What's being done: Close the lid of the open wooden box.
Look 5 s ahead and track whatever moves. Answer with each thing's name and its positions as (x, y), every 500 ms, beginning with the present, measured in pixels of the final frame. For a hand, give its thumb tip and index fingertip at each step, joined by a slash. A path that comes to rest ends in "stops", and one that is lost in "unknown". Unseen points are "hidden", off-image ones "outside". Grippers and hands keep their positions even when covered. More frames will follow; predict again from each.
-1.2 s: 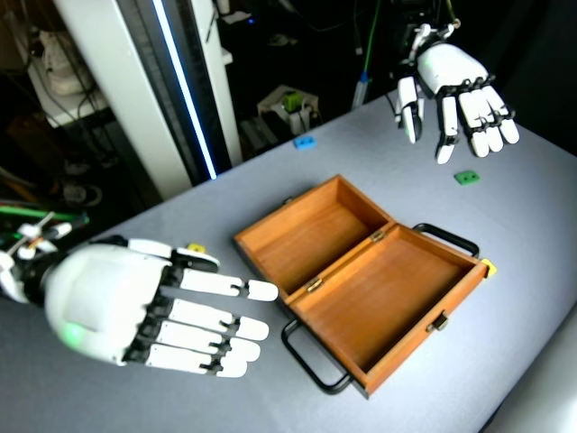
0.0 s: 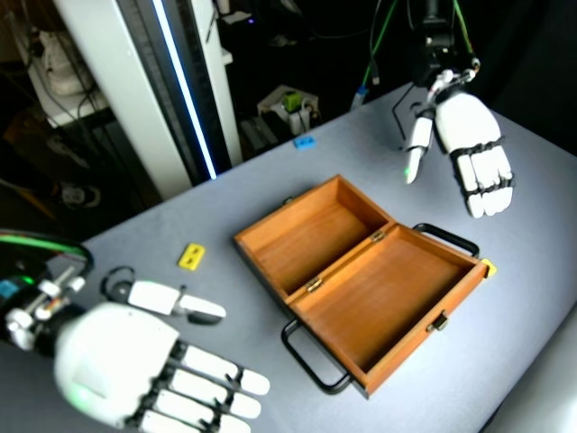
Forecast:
wooden box with hinged lid: (355, 278) (355, 278) (355, 278) (355, 277) (353, 273) (340, 256) (331, 241) (332, 235) stops
left robot hand: (224, 314)/(268, 386) (245, 325)/(292, 392) (261, 326)/(306, 390) (273, 321)/(316, 381) (273, 317)/(316, 376) (273, 303)/(321, 362) (274, 285)/(328, 344) (274, 280)/(329, 336) (267, 288)/(318, 344) (263, 290)/(314, 345) (263, 281)/(315, 332)
right robot hand: (408, 182)/(477, 216) (403, 196)/(475, 236) (404, 209)/(471, 250) (402, 213)/(466, 251) (397, 208)/(459, 243) (395, 194)/(460, 232) (402, 178)/(470, 216) (409, 165)/(477, 198) (393, 162)/(450, 197) (377, 167)/(425, 202) (371, 171)/(417, 202)

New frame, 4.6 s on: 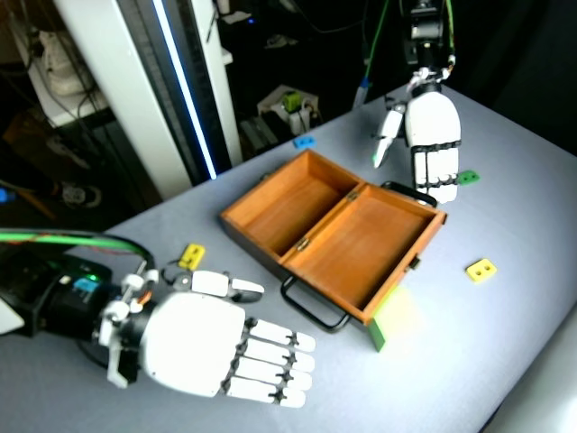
wooden box with hinged lid: (330, 235) (330, 235) (327, 232) (312, 204) (300, 185) (294, 181) (291, 180) (289, 180) (287, 182) (285, 190) (284, 192)
left robot hand: (263, 290)/(315, 345) (262, 279)/(315, 329) (264, 270)/(315, 325) (260, 234)/(324, 284) (249, 203)/(320, 245) (233, 190)/(305, 227) (221, 192)/(291, 226) (214, 200)/(277, 232) (212, 204)/(276, 234) (205, 209)/(271, 232) (213, 198)/(280, 213)
right robot hand: (376, 167)/(424, 202) (370, 172)/(416, 202) (367, 172)/(413, 197) (365, 143)/(406, 198) (363, 122)/(398, 195) (358, 114)/(390, 180) (354, 118)/(392, 169) (354, 130)/(401, 163) (356, 135)/(402, 163) (355, 136)/(402, 163) (382, 127)/(451, 130)

